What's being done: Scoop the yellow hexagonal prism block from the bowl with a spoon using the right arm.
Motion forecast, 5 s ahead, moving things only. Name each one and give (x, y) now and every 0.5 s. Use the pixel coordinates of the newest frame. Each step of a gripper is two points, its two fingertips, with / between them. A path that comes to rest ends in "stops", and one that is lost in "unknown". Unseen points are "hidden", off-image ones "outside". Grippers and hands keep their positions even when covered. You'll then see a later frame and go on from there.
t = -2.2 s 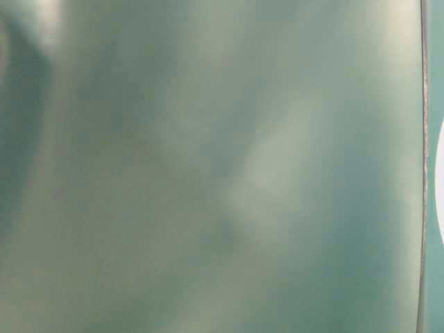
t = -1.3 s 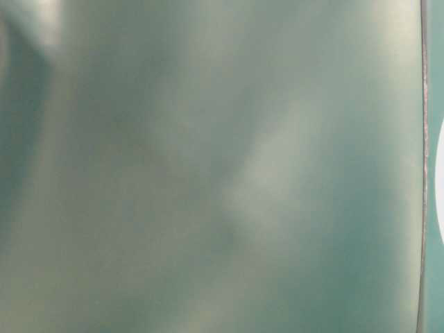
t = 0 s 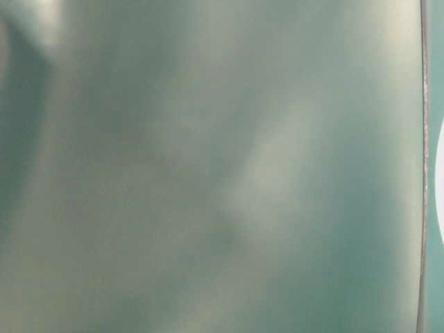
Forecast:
red plastic spoon: hidden hidden hidden hidden hidden hidden hidden (411, 59) (400, 83) (408, 94) (419, 87)
robot's right gripper: outside outside outside outside outside outside outside outside (364, 34)/(364, 45) (389, 67)/(388, 73) (420, 86)/(415, 88)

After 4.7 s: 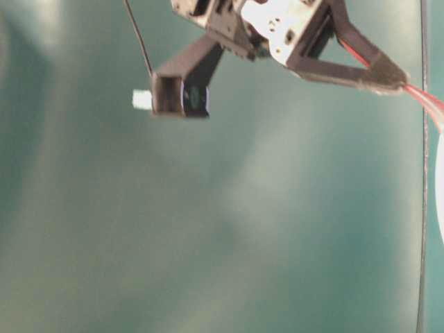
red plastic spoon: (415, 94) (420, 83) hidden (425, 117) (420, 117) (416, 124) (411, 134) (404, 142) (417, 175) (426, 188) (421, 188)
robot's right gripper: (402, 76)/(400, 82) (426, 83)/(420, 83) outside outside outside/(441, 140) outside/(442, 147) (442, 169)/(433, 162) (431, 183)/(422, 175) (395, 190)/(389, 181) (392, 180)/(387, 173) (392, 181)/(387, 173)

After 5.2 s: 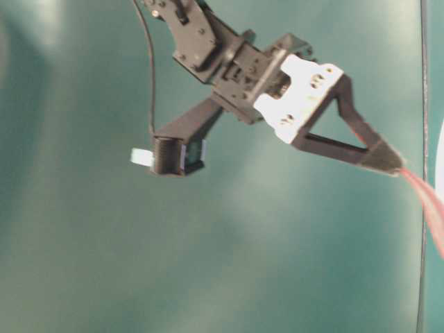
red plastic spoon: (419, 189) (381, 152) (361, 92) hidden hidden hidden hidden hidden hidden hidden hidden
robot's right gripper: (380, 180)/(376, 172) (340, 129)/(341, 126) (322, 55)/(326, 66) outside outside outside outside (437, 30)/(411, 58) (401, 171)/(375, 172) (402, 165)/(383, 156) (423, 150)/(415, 121)

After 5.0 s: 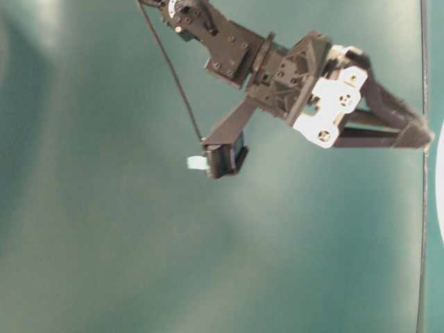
white bowl: (441, 182) (441, 182) (441, 179) (441, 171) (436, 122) (433, 100) stops
robot's right gripper: (420, 152)/(412, 124) outside/(443, 95) outside outside (437, 75)/(437, 59) (430, 66)/(431, 50) (427, 70)/(426, 50) (408, 92)/(402, 63) (373, 159)/(351, 147) (398, 243)/(373, 224) outside/(443, 267)

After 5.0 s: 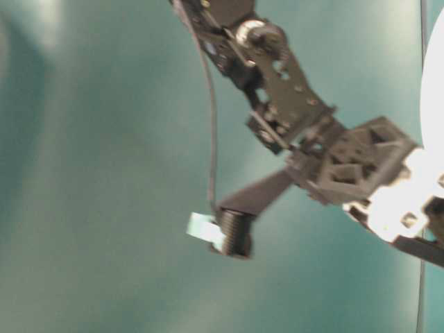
yellow hexagonal block: hidden hidden hidden hidden hidden hidden hidden hidden (412, 228) (415, 143) hidden
robot's right gripper: outside/(438, 266) outside outside outside outside outside outside outside (403, 246)/(374, 237) (415, 145)/(389, 144) (403, 140)/(375, 136)

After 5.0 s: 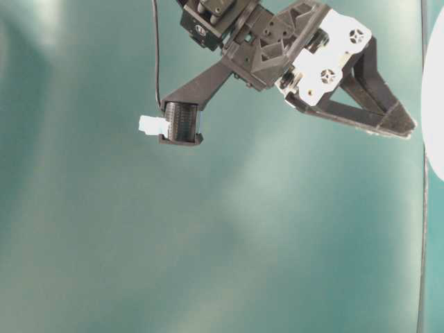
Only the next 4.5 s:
white bowl: (434, 97) (434, 97) (434, 97) (434, 97) (434, 97) (434, 98) (439, 136) hidden (443, 156) (442, 159)
robot's right gripper: (403, 140)/(375, 136) (400, 153)/(379, 146) outside/(438, 138) outside outside outside outside outside outside outside

